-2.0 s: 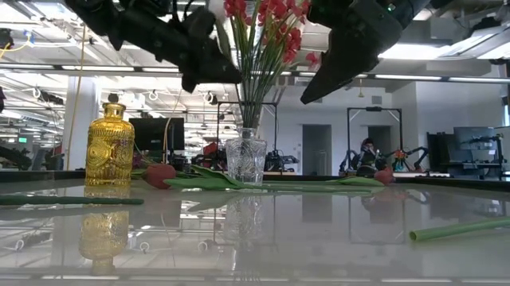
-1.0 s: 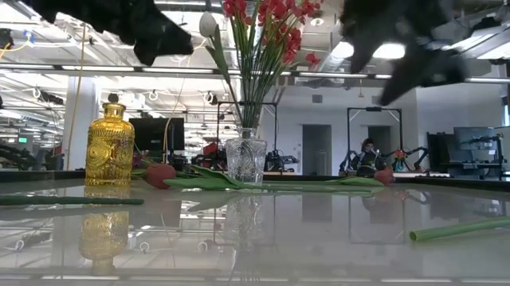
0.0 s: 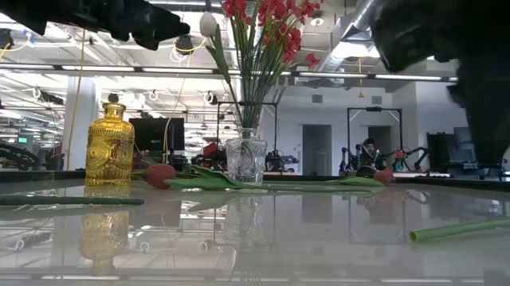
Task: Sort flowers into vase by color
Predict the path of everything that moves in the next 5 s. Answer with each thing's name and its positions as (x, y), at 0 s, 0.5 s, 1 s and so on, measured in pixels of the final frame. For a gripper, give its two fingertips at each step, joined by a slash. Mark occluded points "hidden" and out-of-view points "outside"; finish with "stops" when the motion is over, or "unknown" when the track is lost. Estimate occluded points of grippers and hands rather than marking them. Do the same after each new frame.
light blue tulip: (464, 230) (464, 230) (464, 230) (465, 231) (431, 159) (303, 79) (257, 81) (252, 87) (255, 83) (257, 56) (255, 38)
robot's left gripper: (188, 28)/(179, 21) (168, 1)/outside (174, 0)/outside outside (163, 30)/outside (211, 80)/(208, 40) (250, 89)/(250, 45) (249, 95)/(250, 79) (250, 88)/(250, 87) (258, 58)/(258, 58) (292, 5)/(292, 5)
robot's right gripper: (503, 157)/(499, 176) outside outside outside (428, 168)/(428, 168) (296, 74)/(296, 74) (277, 95)/(277, 95) (269, 90)/(269, 90) (272, 89)/(265, 77) (348, 95)/(328, 84) (350, 23)/(333, 50)

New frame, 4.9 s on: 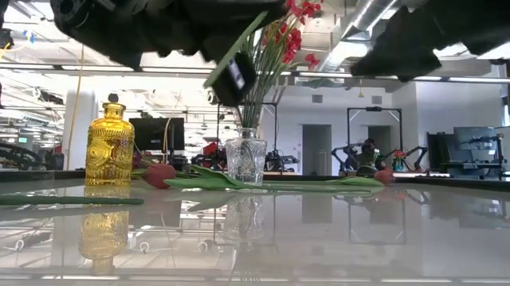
light blue tulip: (249, 35) (279, 51) (257, 39) (247, 41) (245, 50) (244, 57) (255, 54) (266, 50) (276, 48) (278, 48) (273, 51)
robot's left gripper: (284, 2)/(284, 2) (318, 19)/(318, 19) outside outside (268, 1)/(268, 1) (267, 16)/(267, 16) (265, 22)/(265, 21) (226, 35)/(225, 32) (199, 35)/(196, 33) (172, 14)/(169, 9) (175, 27)/(170, 24)
robot's right gripper: (368, 62)/(348, 80) outside outside/(307, 6) outside outside outside outside outside (280, 31)/(280, 31) (279, 39)/(279, 39) (266, 53)/(266, 53)

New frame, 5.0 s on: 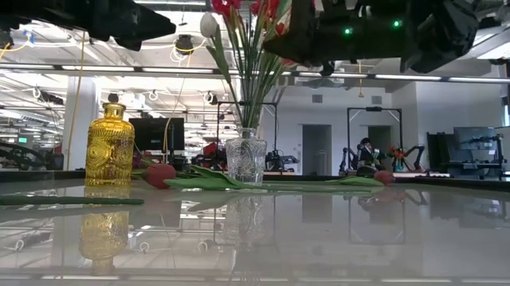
light blue tulip: (273, 51) (274, 63) (276, 76) (274, 85) (284, 85) (289, 85) stops
red tulip: (243, 183) (243, 183) (243, 183) (243, 183) (243, 183) (243, 183) (243, 183) (243, 183) (248, 183) (267, 174) (282, 174)
clear glass vase: (246, 158) (251, 159) (256, 160) (257, 160) (265, 160) stops
bunch of small red flowers: (257, 64) (258, 63) (259, 62) (255, 63) (268, 62) (273, 63) stops
white tulip: (228, 83) (233, 83) (238, 84) (240, 85) (247, 82) stops
robot's left gripper: (175, 27)/(170, 24) (174, 27)/(169, 23) (174, 26)/(169, 22) (174, 27)/(169, 23) (172, 32)/(167, 28) (172, 34)/(167, 30) (171, 36)/(165, 32) (170, 38)/(164, 34) (170, 39)/(164, 34) (158, 24)/(148, 15) (153, 20)/(143, 11)
robot's right gripper: (266, 53)/(266, 53) (264, 76)/(265, 76) (264, 91)/(265, 91) (256, 100)/(264, 104) (280, 92)/(288, 96) (315, 96)/(317, 101) (328, 174)/(330, 171) (337, 202)/(339, 196) (356, 215)/(355, 212) (369, 198)/(369, 198) (373, 144)/(373, 143)

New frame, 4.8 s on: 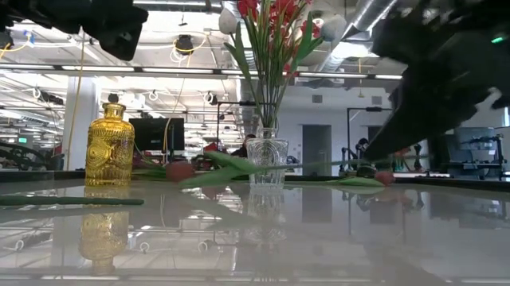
red tulip: (279, 168) (287, 185) (290, 191) (290, 191) (290, 191) (287, 160) (293, 90) (249, 49) (221, 53) (214, 54) (214, 54)
robot's left gripper: (145, 14)/(133, 4) (140, 34)/(131, 25) (148, 19)/(139, 9) (150, 28)/(141, 18) (150, 39)/(142, 31) (150, 45)/(142, 37) (156, 54)/(151, 46) (161, 45)/(147, 22) (169, 44)/(154, 18) (177, 34)/(159, 8) (197, 32)/(181, 5)
robot's right gripper: (368, 163)/(368, 163) (363, 86)/(363, 87) (311, 149)/(312, 151) (276, 176)/(283, 179) (296, 216)/(300, 214) (301, 173)/(301, 173) (303, 101)/(303, 101) (237, 47)/(237, 47) (194, 22)/(194, 22) (193, 29)/(194, 29) (193, 27)/(194, 27)

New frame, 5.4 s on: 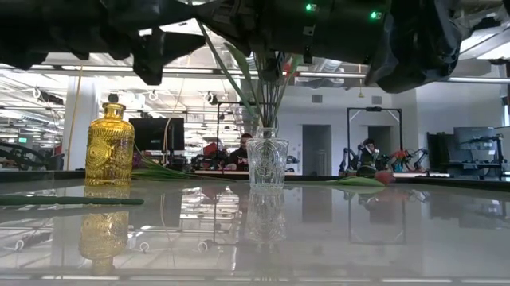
red tulip: (216, 54) (217, 57) (200, 55) (179, 51) (136, 42) (108, 40) (104, 43) (103, 43) (102, 45) stops
robot's left gripper: (204, 38)/(196, 14) (211, 39)/(202, 16) (211, 39)/(210, 38) (186, 44)/(186, 44) (128, 29)/(128, 29) (113, 39)/(113, 39) (109, 43)/(109, 43) (109, 44)/(109, 44) (103, 34)/(103, 34) (108, 52)/(108, 52) (108, 53)/(108, 53)
robot's right gripper: (196, 20)/(196, 20) (194, 21)/(194, 21) (189, 15)/(193, 21) (182, 19)/(192, 32) (177, 31)/(188, 44) (175, 52)/(186, 63) (174, 64)/(185, 74) (174, 64)/(185, 76) (174, 69)/(185, 80) (174, 77)/(185, 87) (173, 76)/(184, 86)

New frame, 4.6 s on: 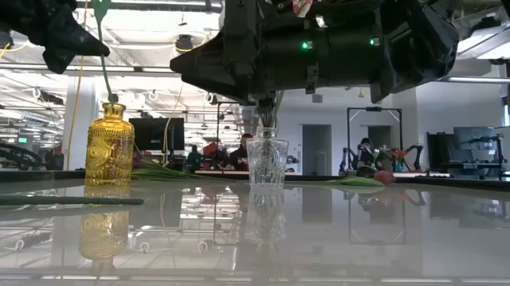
red tulip: (102, 48) (102, 48) (108, 55) (119, 68) (130, 80) (133, 84) stops
red tulip: (335, 181) (335, 181) (335, 181) (335, 181) (335, 181) (335, 181) (335, 181) (335, 181) (335, 181) (336, 154) (325, 89)
robot's left gripper: (109, 53)/(109, 53) (108, 53)/(108, 53) (116, 67)/(114, 62) (124, 40)/(119, 29) (109, 53)/(106, 43) (115, 55)/(111, 51) (121, 48)/(116, 44) (124, 46)/(120, 42) (124, 36)/(118, 29) (124, 13)/(122, 7) (130, 19)/(130, 15)
robot's right gripper: (173, 77)/(185, 87) (173, 78)/(184, 87) (172, 77)/(184, 87) (201, 41)/(208, 52) (310, 81)/(306, 91) (376, 130)/(380, 130) (345, 162)/(348, 162) (327, 184)/(328, 183) (332, 198)/(332, 197) (322, 153)/(322, 153) (318, 76)/(318, 76)

